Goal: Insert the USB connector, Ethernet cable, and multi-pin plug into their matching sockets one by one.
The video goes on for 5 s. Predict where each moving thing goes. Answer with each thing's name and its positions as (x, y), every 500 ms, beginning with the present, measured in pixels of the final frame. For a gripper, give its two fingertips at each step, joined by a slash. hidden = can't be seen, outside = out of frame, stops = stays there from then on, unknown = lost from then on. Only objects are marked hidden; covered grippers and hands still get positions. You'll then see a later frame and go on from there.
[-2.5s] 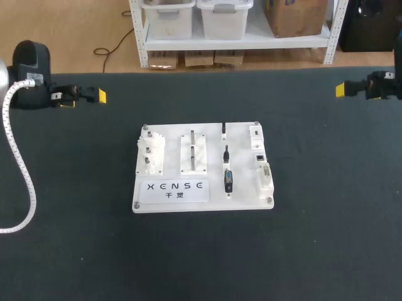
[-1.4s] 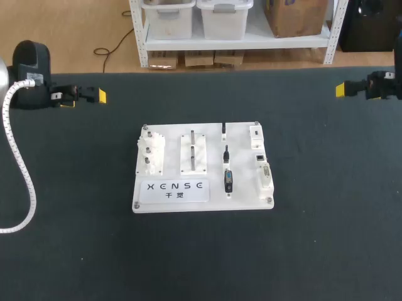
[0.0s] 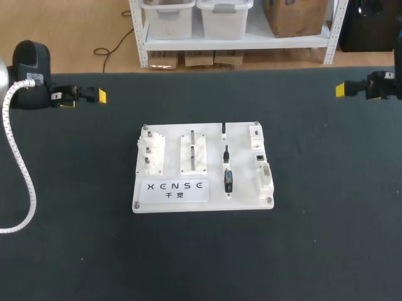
robot's right gripper: (338, 93)/(367, 95) (331, 93)/(359, 93) (284, 89)/(316, 88) (240, 104)/(274, 100) (222, 122)/(257, 116) (219, 122)/(253, 116) (219, 122)/(253, 116) (218, 124)/(253, 120) (209, 125)/(244, 122) (208, 124)/(242, 121) (211, 124)/(246, 122)

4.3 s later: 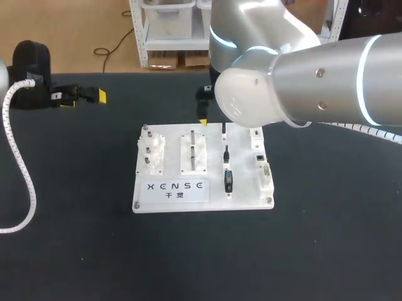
black USB connector: (224, 129) (224, 129) (224, 129) (224, 129) (224, 129) (224, 129) (224, 128) (222, 120) (238, 117) (250, 119) (258, 125)
robot's right gripper: (208, 124)/(242, 121) (209, 125)/(243, 121) (210, 128)/(245, 126) (220, 129)/(236, 128) (222, 131)/(231, 131) (223, 131)/(226, 131) (223, 129)/(226, 129) (222, 122)/(226, 121) (235, 114)/(238, 114) (253, 121)/(257, 121) (257, 127)/(260, 127)

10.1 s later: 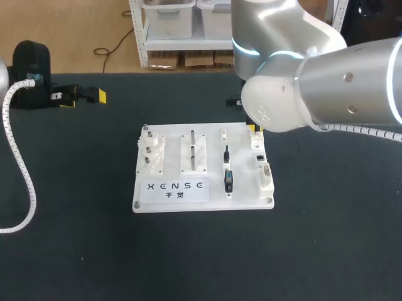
robot's right gripper: (257, 130)/(260, 130) (256, 130)/(259, 130) (257, 132)/(260, 132) (239, 118)/(266, 117) (220, 132)/(258, 129) (209, 153)/(247, 149) (214, 158)/(252, 155) (214, 159)/(252, 155) (217, 165)/(255, 163) (213, 156)/(250, 154) (217, 158)/(239, 155)

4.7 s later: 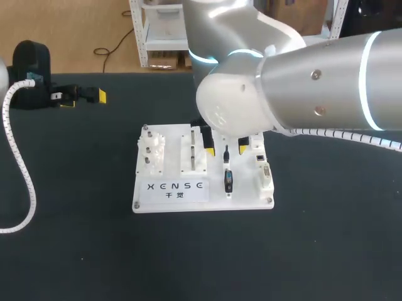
black Ethernet plug: (226, 155) (226, 155) (226, 155) (226, 155) (226, 155) (226, 155) (227, 154) (228, 152) (237, 146) (251, 145) (264, 149)
robot's right gripper: (217, 154)/(241, 152) (218, 160)/(241, 157) (223, 160)/(241, 158) (225, 162)/(239, 160) (224, 161)/(238, 160) (224, 159)/(238, 158) (227, 159)/(233, 158) (227, 156)/(233, 156) (231, 148)/(237, 148) (255, 150)/(262, 150) (265, 155)/(272, 155)

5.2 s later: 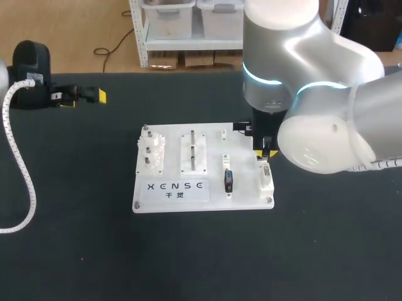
robot's right gripper: (264, 154)/(270, 154) (260, 151)/(266, 151) (260, 152)/(266, 152) (261, 152)/(267, 152) (261, 153)/(267, 153) (260, 154)/(266, 154) (261, 154)/(267, 154) (261, 155)/(267, 155) (263, 156)/(269, 157) (263, 157)/(269, 157) (244, 146)/(278, 149)

